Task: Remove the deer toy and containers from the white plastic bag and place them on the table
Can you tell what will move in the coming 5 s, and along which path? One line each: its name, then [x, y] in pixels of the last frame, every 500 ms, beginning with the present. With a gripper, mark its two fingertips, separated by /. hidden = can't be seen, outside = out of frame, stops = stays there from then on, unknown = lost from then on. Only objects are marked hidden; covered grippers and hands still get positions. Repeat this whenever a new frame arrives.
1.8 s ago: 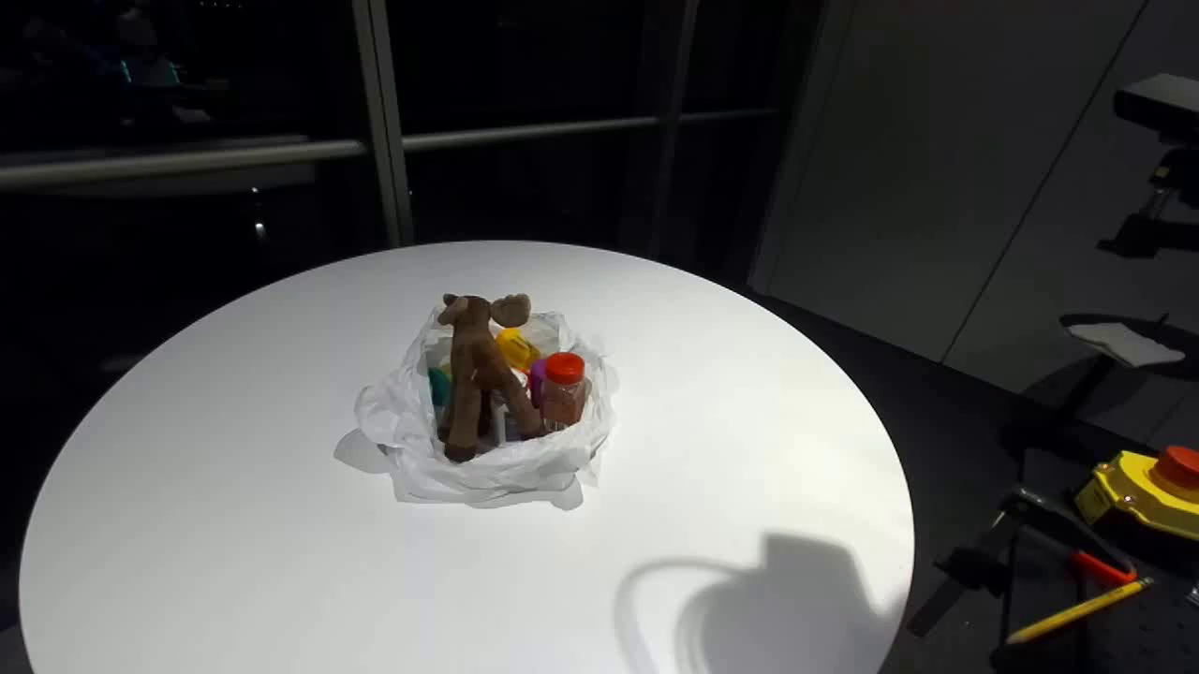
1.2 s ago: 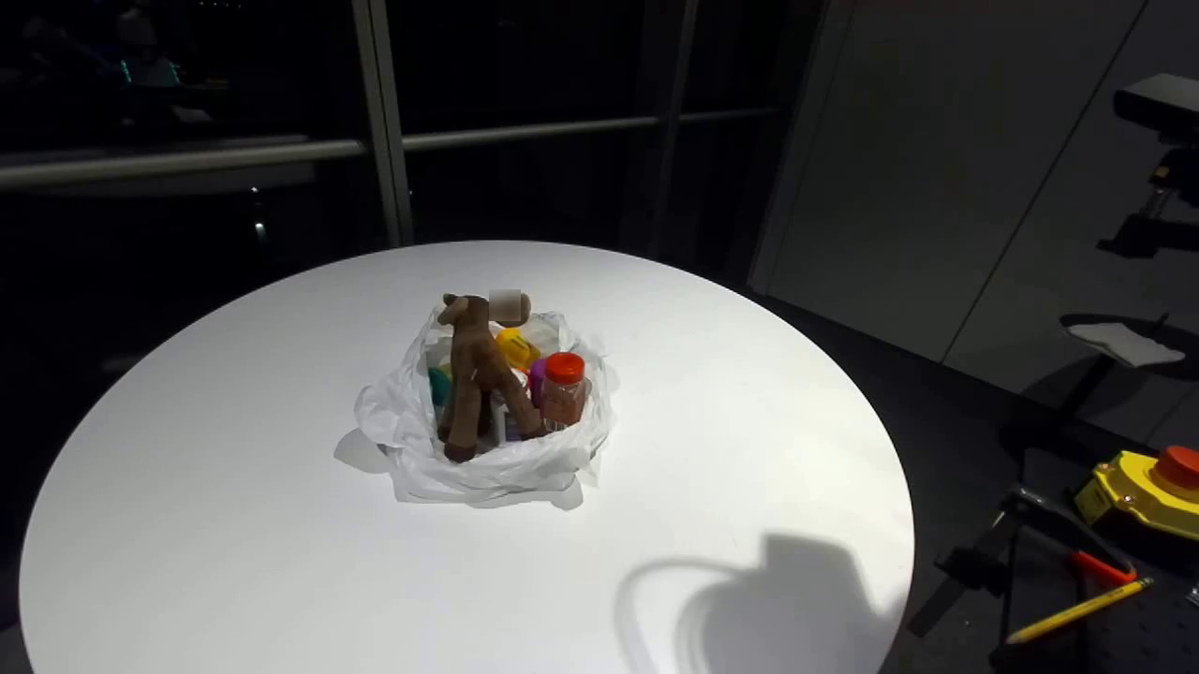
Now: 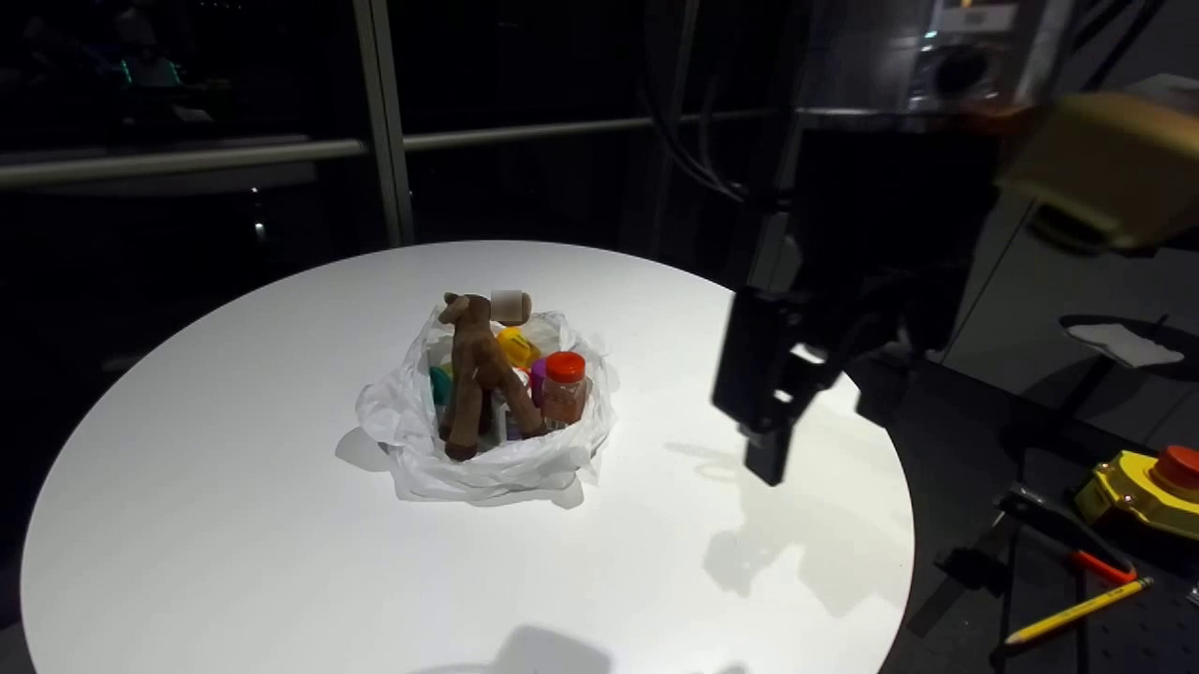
brown plush deer: [482, 369] [482, 369] [482, 369] [482, 369] [480, 370] [476, 369] [491, 322] [578, 231] [708, 278] [786, 373] [785, 404]
gripper: [865, 416]/[766, 469] [675, 394]/[581, 429] [573, 374]/[480, 403] [530, 380]/[443, 409] [519, 370]/[442, 398] [489, 374]/[448, 389] [493, 327]/[481, 331] [575, 209]/[564, 212] [731, 281]/[720, 286] [809, 382]/[798, 389] [811, 357]/[770, 378]

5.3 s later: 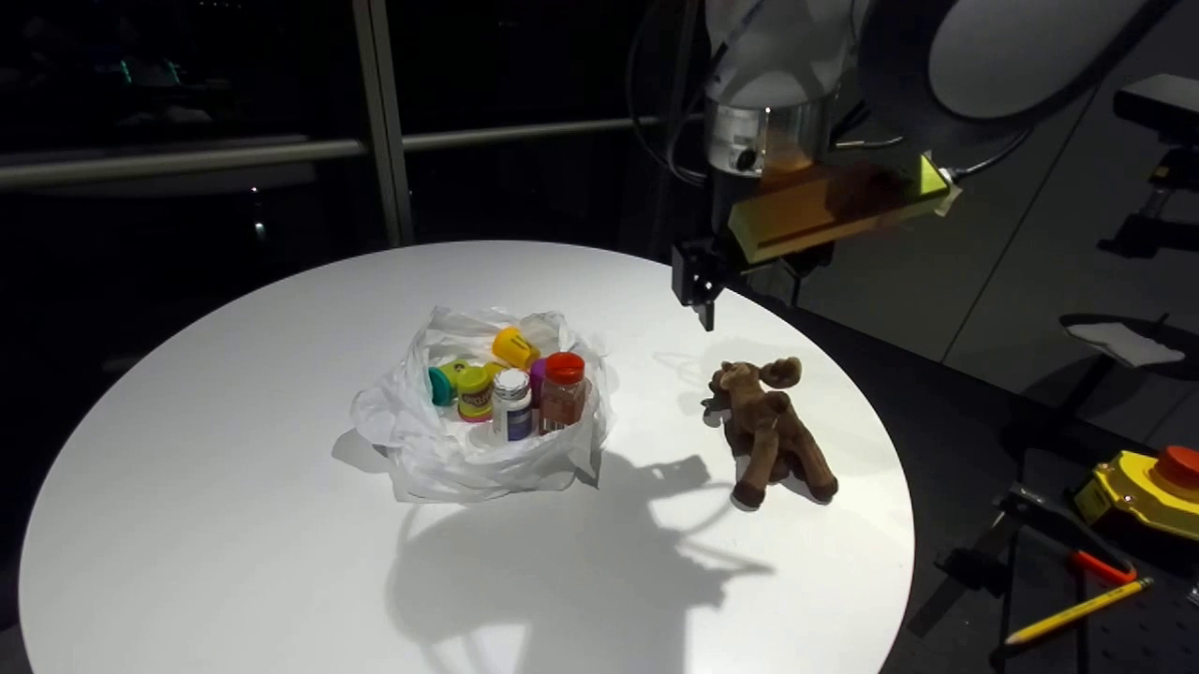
gripper: [782, 300]/[709, 323] [708, 336]/[624, 352] [680, 398]/[591, 408] [646, 385]/[559, 388] [626, 389]/[543, 388] [618, 383]/[537, 380] [610, 376]/[531, 368] [593, 391]/[552, 388] [586, 371]/[536, 370] [597, 367]/[520, 366] [601, 367]/[528, 368]

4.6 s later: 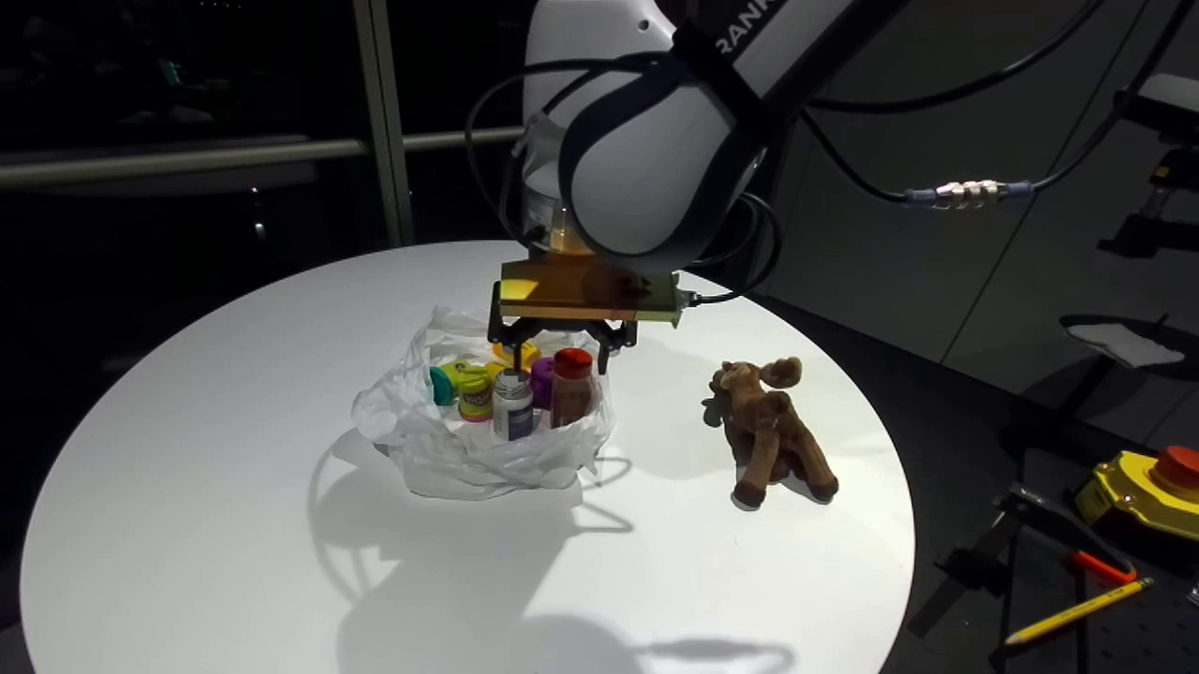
spice jar with red lid: [570, 389] [570, 389] [570, 388] [595, 375] [625, 361] [656, 364] [688, 357] [712, 290] [732, 314] [715, 416] [730, 453]
white plastic bag: [489, 408] [489, 408] [489, 408] [499, 406] [510, 403] [526, 404] [544, 402] [542, 406] [540, 408] [531, 415] [532, 416]
gripper: [598, 369]/[521, 368] [598, 366]/[531, 366] [586, 365]/[548, 365] [606, 341]/[568, 340] [645, 329]/[602, 330] [669, 368]/[625, 370] [713, 326]/[669, 323] [745, 257]/[699, 244] [759, 284]/[716, 274] [738, 386]/[691, 382] [747, 437]/[702, 435]

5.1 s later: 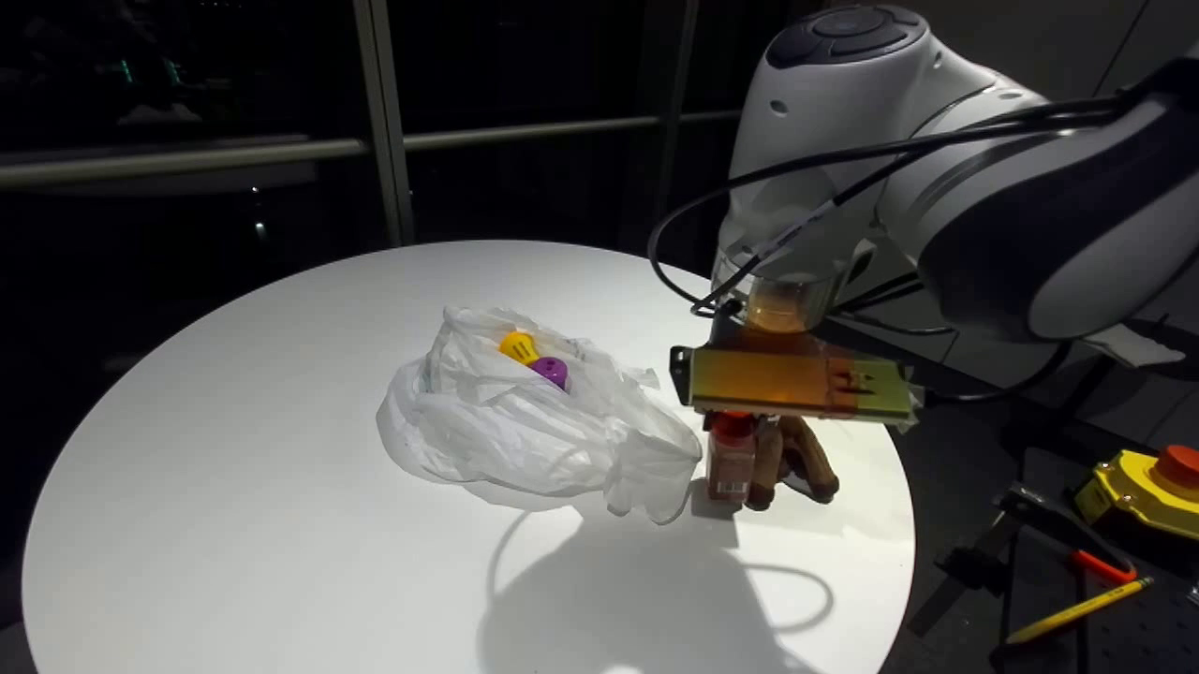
brown plush deer: [774, 427] [811, 395] stops
spice jar with red lid: [732, 457] [776, 381] [731, 391] [718, 401] stops
gripper: [752, 429]/[708, 425] [798, 358]/[762, 352] [755, 369]/[720, 361] [740, 365]/[681, 356] [741, 322]/[665, 327] [727, 241]/[647, 250] [723, 240]/[647, 250] [717, 247]/[640, 258] [637, 289]/[555, 305] [633, 319]/[570, 334] [596, 352]/[577, 357]

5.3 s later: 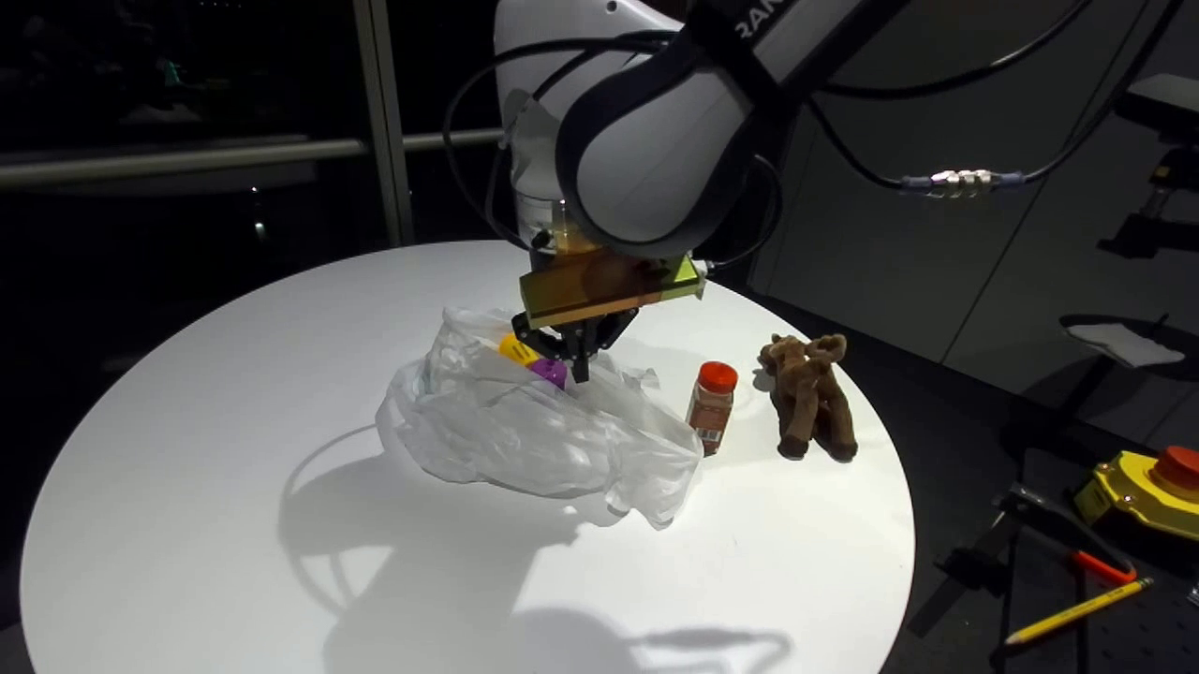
white plastic bag: [532, 416] [525, 416] [517, 416] [511, 414] [506, 407] [502, 406] [508, 412] stops
gripper: [582, 376]/[579, 377] [514, 417]/[509, 418] [496, 474]/[491, 475] [433, 447]/[428, 448] [400, 442]/[394, 444] [374, 456]/[367, 458] [446, 352]/[405, 360] [527, 368]/[445, 396] [571, 365]/[497, 397] [562, 361]/[489, 392] [562, 371]/[492, 401]

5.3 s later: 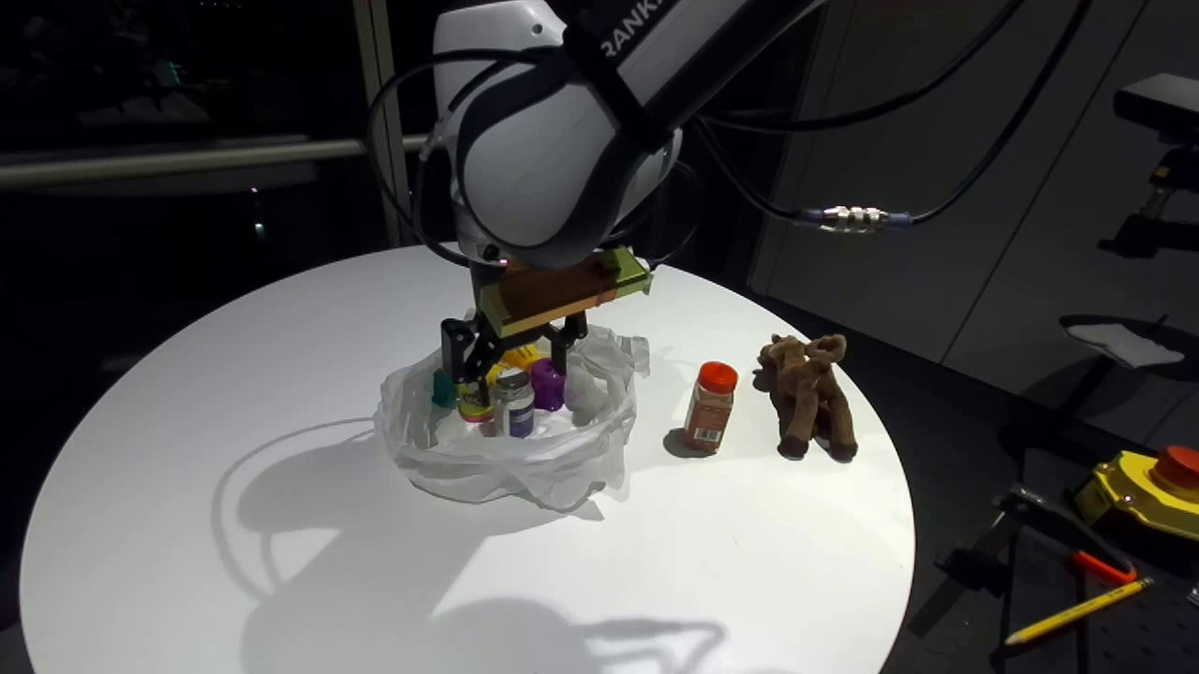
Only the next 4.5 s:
white pill bottle: [513, 404] [513, 404] [517, 403] [503, 366] [456, 442] [475, 584] [482, 605] [472, 595] stops
gripper: [557, 371]/[488, 400] [546, 379]/[487, 404] [535, 386]/[500, 401] [525, 343]/[483, 358] [487, 389]/[424, 420] [498, 538]/[443, 584] [501, 563]/[450, 608] [513, 473]/[417, 538] [575, 353]/[496, 392] [603, 342]/[550, 380]

